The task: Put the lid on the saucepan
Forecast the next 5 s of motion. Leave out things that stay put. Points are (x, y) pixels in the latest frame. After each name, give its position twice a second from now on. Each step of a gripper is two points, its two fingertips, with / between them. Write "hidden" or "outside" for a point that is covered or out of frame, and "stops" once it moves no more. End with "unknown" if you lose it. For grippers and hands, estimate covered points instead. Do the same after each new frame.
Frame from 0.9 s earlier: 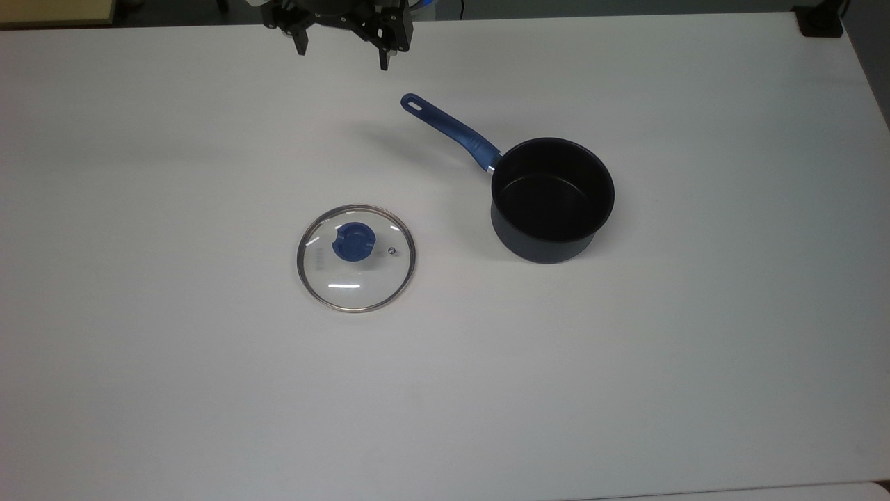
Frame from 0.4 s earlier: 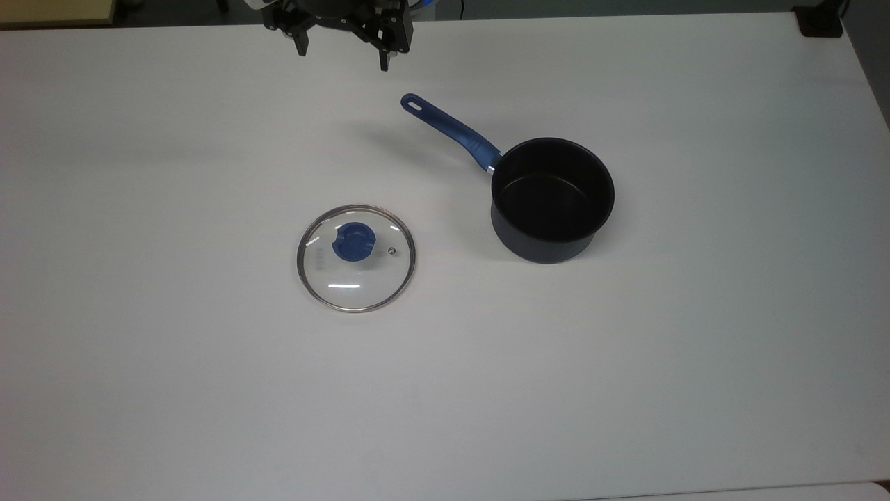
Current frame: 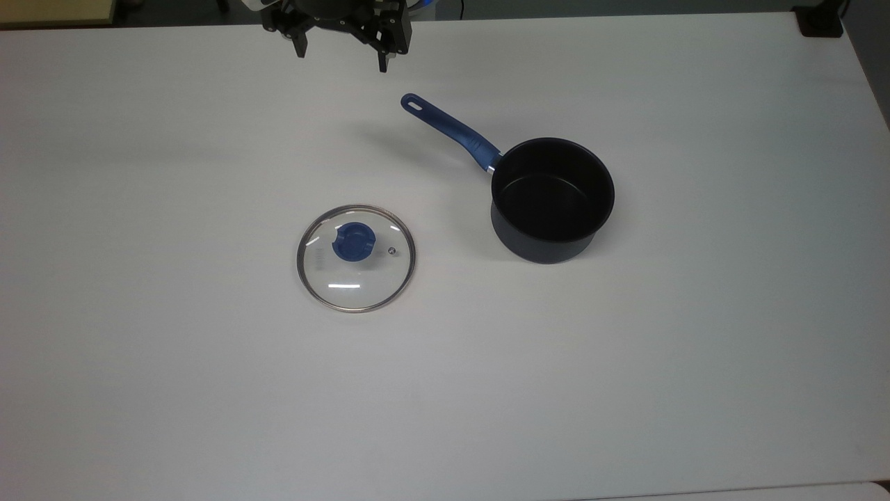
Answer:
glass lid with blue knob: (356, 257) (356, 257) (356, 257) (356, 257) (356, 258) (358, 258) (352, 248) (359, 216) (485, 202) (556, 187) (553, 186)
gripper: (306, 50)/(381, 63) (264, 94)/(337, 110) (268, 169)/(335, 183) (314, 221)/(377, 229) (326, 240)/(386, 251) (339, 246)/(377, 253) (328, 237)/(367, 246) (319, 199)/(361, 209) (460, 190)/(504, 195) (542, 172)/(585, 174) (539, 172)/(580, 174)

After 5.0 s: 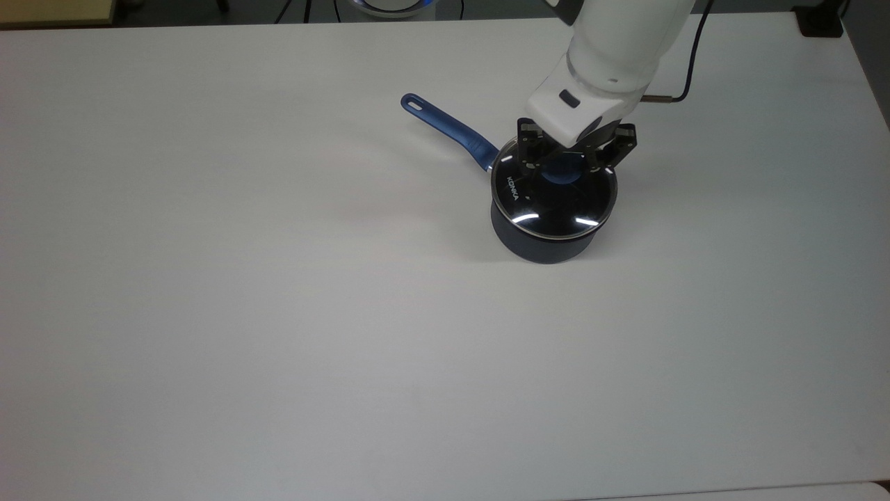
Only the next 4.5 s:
gripper: (539, 172)/(580, 174) (530, 172)/(569, 175) (541, 168)/(581, 170) (549, 166)/(589, 169) (547, 169)/(589, 172) (529, 167)/(592, 174) (490, 133)/(558, 142) (473, 113)/(544, 123) (350, 83)/(425, 95) (282, 73)/(356, 89)

